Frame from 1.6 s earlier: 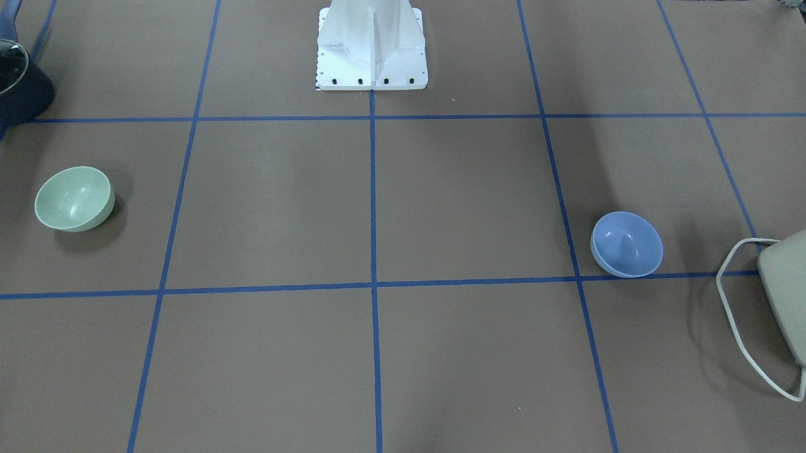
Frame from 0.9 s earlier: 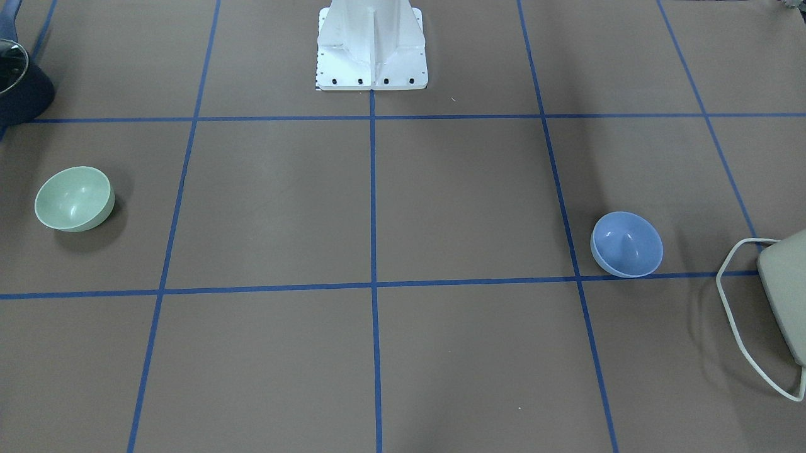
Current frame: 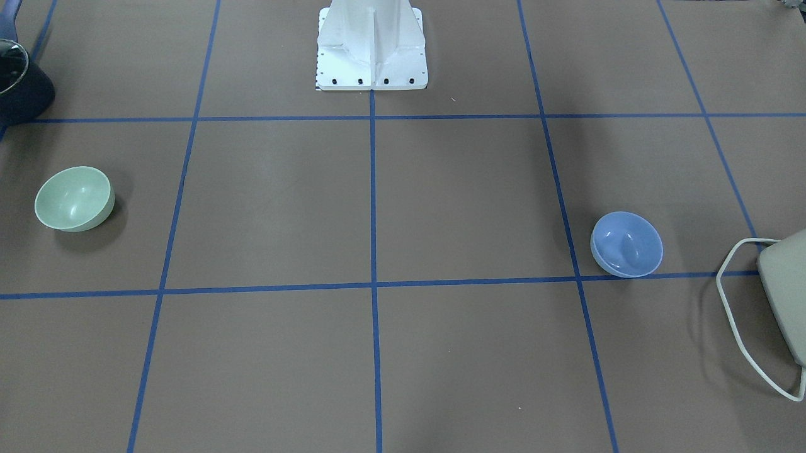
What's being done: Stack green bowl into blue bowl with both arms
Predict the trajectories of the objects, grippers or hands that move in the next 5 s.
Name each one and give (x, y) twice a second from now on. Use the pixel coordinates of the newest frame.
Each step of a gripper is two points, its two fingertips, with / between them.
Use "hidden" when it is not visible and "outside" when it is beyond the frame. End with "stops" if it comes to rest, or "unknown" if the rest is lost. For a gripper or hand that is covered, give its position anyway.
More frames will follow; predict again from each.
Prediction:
blue bowl: (627, 244) (627, 244) (627, 244) (626, 244) (623, 243) (621, 242) (569, 235) (502, 227) (429, 220) (370, 214) (370, 214)
robot's left gripper: outside outside (757, 216)/(710, 210) (707, 247)/(665, 242) (673, 251)/(646, 247) (654, 249)/(652, 249) (623, 241)/(621, 241) (499, 226)/(497, 225) (416, 218)/(414, 218) (405, 216)/(403, 216) (405, 218)/(402, 218)
robot's right gripper: outside outside (37, 219)/outside (51, 222)/outside stops

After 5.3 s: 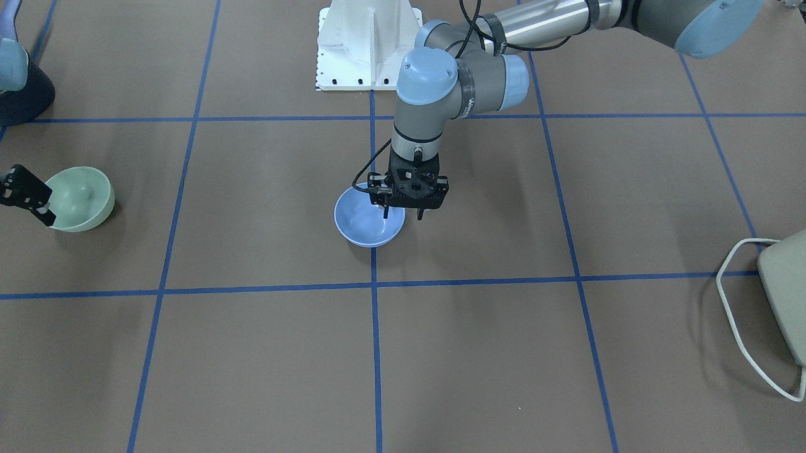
green bowl: (74, 199) (74, 199) (74, 199) (74, 199) (74, 199) (74, 199) (76, 197) (107, 211) (217, 216) (349, 205) (357, 206)
robot's left gripper: (417, 218)/(390, 216) (491, 211)/(442, 205) (663, 217)/(608, 202) outside outside outside outside outside outside outside outside
robot's right gripper: (52, 223)/outside (44, 218)/outside (23, 202)/outside (31, 197)/outside (50, 201)/(13, 208) (45, 204)/(30, 207) (45, 204)/(39, 205) (60, 214)/(57, 214) (191, 233)/(188, 234) (325, 206)/(322, 206) (338, 203)/(336, 203)

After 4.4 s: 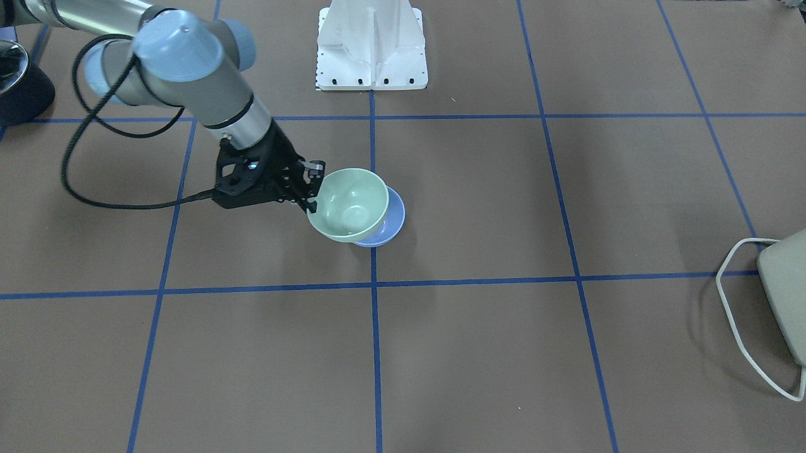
green bowl: (348, 205) (355, 206) (363, 206) (370, 206) stops
robot's right gripper: (312, 210)/(310, 211) (338, 202)/(336, 202) (337, 208)/(335, 208) (337, 208)/(335, 208) (344, 209)/(329, 210) (325, 233)/(277, 236) (179, 275)/(120, 286) (3, 260)/outside outside outside outside

